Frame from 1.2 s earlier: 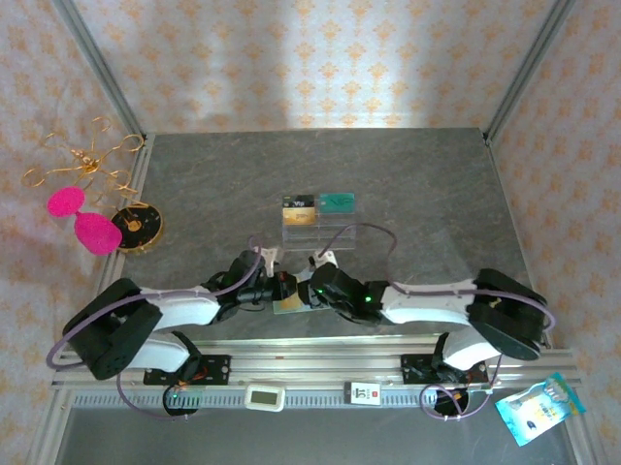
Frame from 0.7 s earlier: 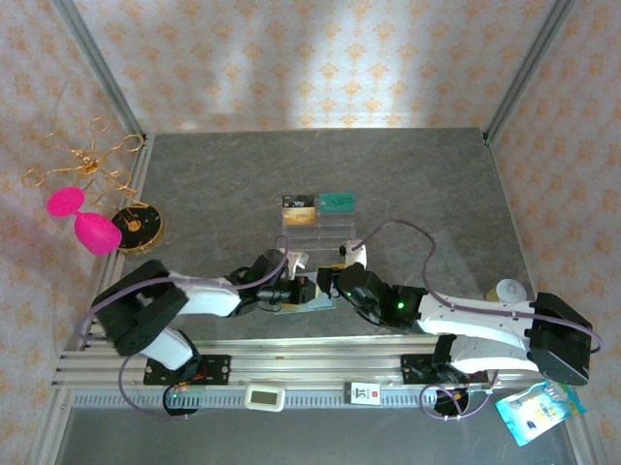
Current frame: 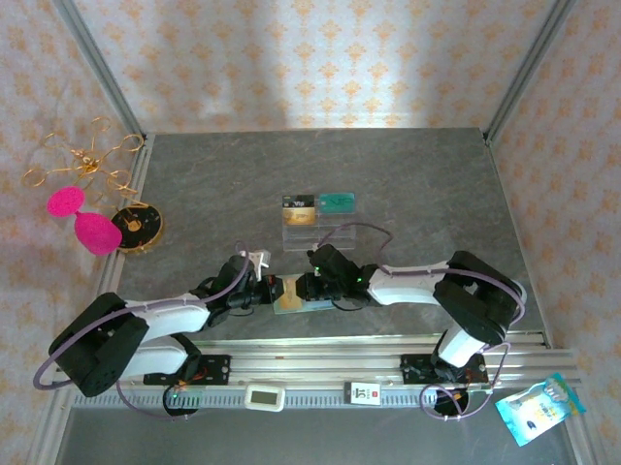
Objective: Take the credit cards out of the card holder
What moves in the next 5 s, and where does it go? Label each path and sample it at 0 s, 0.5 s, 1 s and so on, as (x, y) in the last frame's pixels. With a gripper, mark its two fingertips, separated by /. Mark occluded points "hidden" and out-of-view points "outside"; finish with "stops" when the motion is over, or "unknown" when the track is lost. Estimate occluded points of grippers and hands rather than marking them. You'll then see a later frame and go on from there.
gold credit card: (290, 294) (290, 294) (290, 293) (294, 293) (300, 293) (303, 291) (307, 290) (310, 288) (313, 288) (316, 287) (308, 259)
robot's left gripper: (285, 285)/(285, 285) (280, 285)/(280, 285) (280, 289)/(280, 289) (281, 289)/(281, 289) (292, 289)/(292, 289) (294, 289)/(294, 289) (295, 289)/(295, 289) (294, 289)/(294, 289) (306, 293)/(306, 293) (308, 292)/(308, 292) (302, 265)/(311, 266)
robot's right gripper: (298, 288)/(303, 288) (298, 288)/(302, 288) (298, 291)/(302, 291) (306, 290)/(306, 290) (310, 292)/(310, 292) (306, 291)/(310, 291) (308, 290)/(308, 290) (322, 286)/(322, 286) (321, 289)/(321, 289) (319, 288)/(319, 288) (325, 251)/(325, 251)

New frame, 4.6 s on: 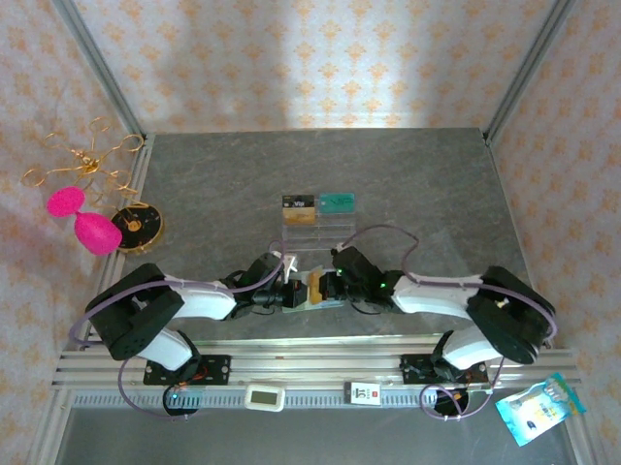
gold credit card: (316, 287) (306, 252) (296, 217) (295, 205) (298, 210) (300, 213) stops
robot's left gripper: (308, 292)/(309, 292) (292, 256)/(304, 257) (253, 250)/(281, 249) (228, 239)/(259, 236) (224, 239)/(258, 235) (225, 237)/(258, 233) (226, 230)/(258, 225) (204, 209)/(237, 197) (167, 216)/(201, 205) (170, 228)/(204, 218) (168, 222)/(202, 211)
robot's right gripper: (321, 284)/(321, 284) (320, 236)/(320, 236) (300, 202)/(300, 202) (298, 203)/(298, 203) (304, 209)/(304, 209) (303, 215)/(304, 207) (297, 204)/(301, 191) (325, 187)/(344, 179) (372, 181)/(406, 191) (397, 187)/(432, 202) (425, 191)/(461, 208)

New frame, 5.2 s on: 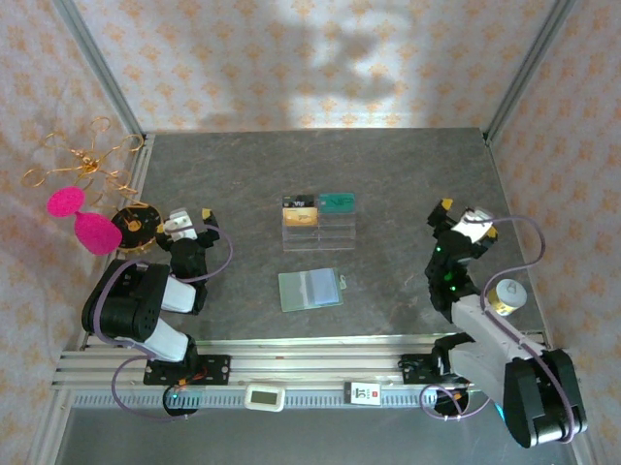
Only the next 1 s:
robot's right gripper: (451, 203)/(485, 223) (435, 217)/(468, 231) (432, 212)/(464, 225)

